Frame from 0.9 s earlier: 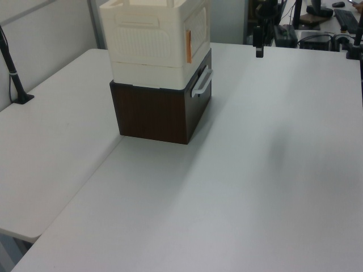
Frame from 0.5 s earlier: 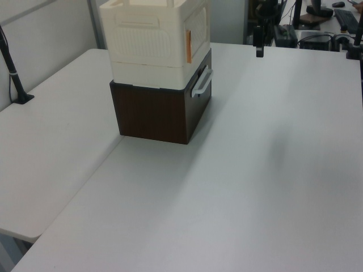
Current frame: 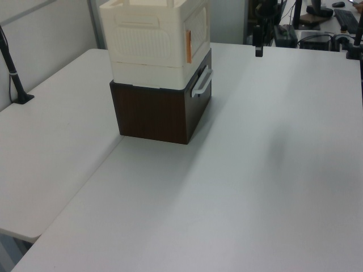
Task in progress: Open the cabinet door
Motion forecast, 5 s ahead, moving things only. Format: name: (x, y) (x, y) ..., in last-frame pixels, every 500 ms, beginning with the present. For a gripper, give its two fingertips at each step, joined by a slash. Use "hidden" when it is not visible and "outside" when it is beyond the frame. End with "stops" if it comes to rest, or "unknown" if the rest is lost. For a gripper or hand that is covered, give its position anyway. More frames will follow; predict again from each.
cream cabinet door with orange handle: (196, 33) (196, 33) (196, 33) (196, 33) (196, 33) (196, 33) (197, 34) (204, 34) (222, 32) (235, 29) (241, 25)
gripper: (267, 44)/(260, 56) (250, 36)/(243, 48) (220, 29)/(212, 38) (201, 31)/(194, 40) (196, 38)/(191, 48) (190, 38)/(187, 45) (189, 41)/(188, 44) (209, 43)/(208, 46) (249, 34)/(246, 45) (274, 5)/(270, 16) outside/(265, 9)

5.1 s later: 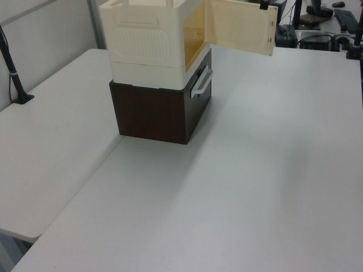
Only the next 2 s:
gripper: outside/(264, 9) (264, 10)/(259, 20) (270, 35)/(265, 46) (269, 40)/(262, 51) (267, 40)/(261, 52)

